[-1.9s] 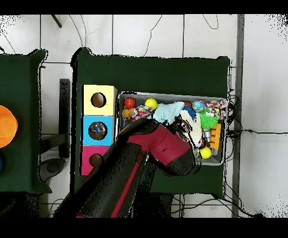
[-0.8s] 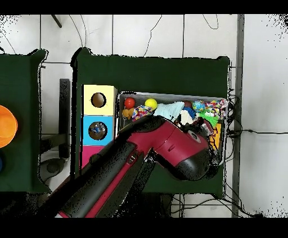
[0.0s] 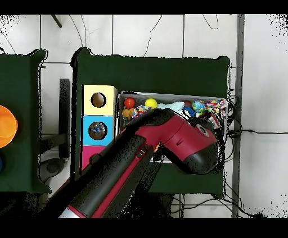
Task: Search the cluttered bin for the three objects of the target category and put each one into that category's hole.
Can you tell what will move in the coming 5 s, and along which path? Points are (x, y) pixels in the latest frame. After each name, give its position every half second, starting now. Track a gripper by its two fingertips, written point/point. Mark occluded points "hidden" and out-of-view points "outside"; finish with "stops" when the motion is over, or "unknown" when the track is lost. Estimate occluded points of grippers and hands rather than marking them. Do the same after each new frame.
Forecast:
gripper: (198, 114)/(208, 109) (196, 108)/(206, 102) (195, 104)/(204, 98) (199, 103)/(207, 97) (198, 104)/(206, 98) (195, 104)/(203, 97) (198, 106)/(206, 100) (197, 109)/(205, 104) (195, 109)/(203, 103) (200, 104)/(208, 98) (201, 101)/(210, 96)

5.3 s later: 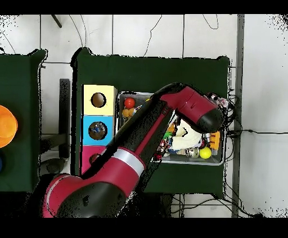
green spiky ball: hidden (209, 119) (209, 120) (209, 121) (209, 122) (210, 123) (210, 123) (206, 124) (197, 125) (188, 126) (185, 127)
cream cloth: (187, 132) (187, 132) (187, 132) (187, 132) (187, 132) (187, 132) (187, 132) (186, 132) (182, 133) (178, 133) (177, 134)
gripper: (200, 100)/(208, 94) (198, 103)/(204, 97) (203, 109)/(208, 101) (203, 115)/(208, 107) (201, 120)/(205, 112) (205, 119)/(205, 118) (206, 119)/(206, 119) (202, 119)/(202, 119) (192, 119)/(192, 119) (184, 121)/(184, 121) (181, 121)/(181, 121)

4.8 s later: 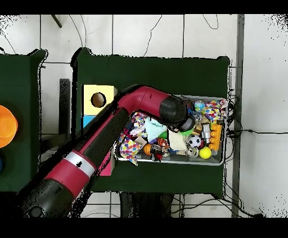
green spiky ball: (185, 126) (185, 128) (186, 132) (187, 132) (187, 133) (191, 137) (202, 149) (207, 151) (203, 151) (201, 156) (200, 156)
gripper: (182, 121)/(182, 121) (182, 125)/(182, 125) (183, 127)/(183, 127) (183, 127)/(183, 127) (184, 127)/(184, 127) (188, 130)/(188, 130) (202, 142)/(202, 142) (204, 143)/(204, 143) (200, 146)/(208, 139) (200, 145)/(207, 137) (191, 132)/(200, 126)

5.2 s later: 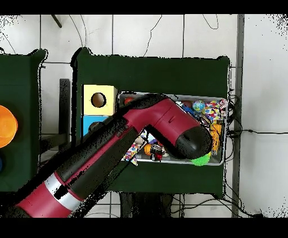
gripper: (188, 129)/(197, 123) (192, 120)/(202, 114) (201, 116)/(211, 110) (198, 115)/(207, 109) (191, 114)/(199, 109) (188, 110)/(196, 105) (188, 107)/(196, 101) (186, 105)/(193, 100) (184, 104)/(191, 98) (182, 104)/(188, 98) (189, 111)/(195, 105)

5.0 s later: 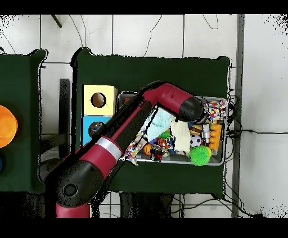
gripper: (189, 111)/(195, 104) (190, 118)/(196, 111) (188, 120)/(194, 113) (188, 120)/(194, 113) (186, 118)/(192, 111) (186, 114)/(190, 109) (187, 110)/(187, 110) (187, 110)/(187, 110) (184, 109)/(184, 109) (178, 105)/(178, 105) (179, 107)/(179, 107)

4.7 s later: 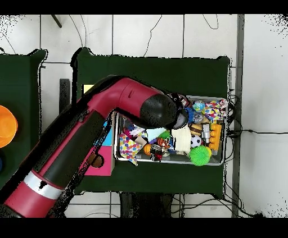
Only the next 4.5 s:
gripper: (177, 106)/(177, 106) (181, 106)/(181, 106) (181, 105)/(181, 105) (181, 107)/(181, 107) (186, 110)/(186, 110) (191, 110)/(191, 110) (184, 111)/(184, 111) (180, 108)/(180, 108) (175, 112)/(183, 105) (175, 112)/(182, 105)

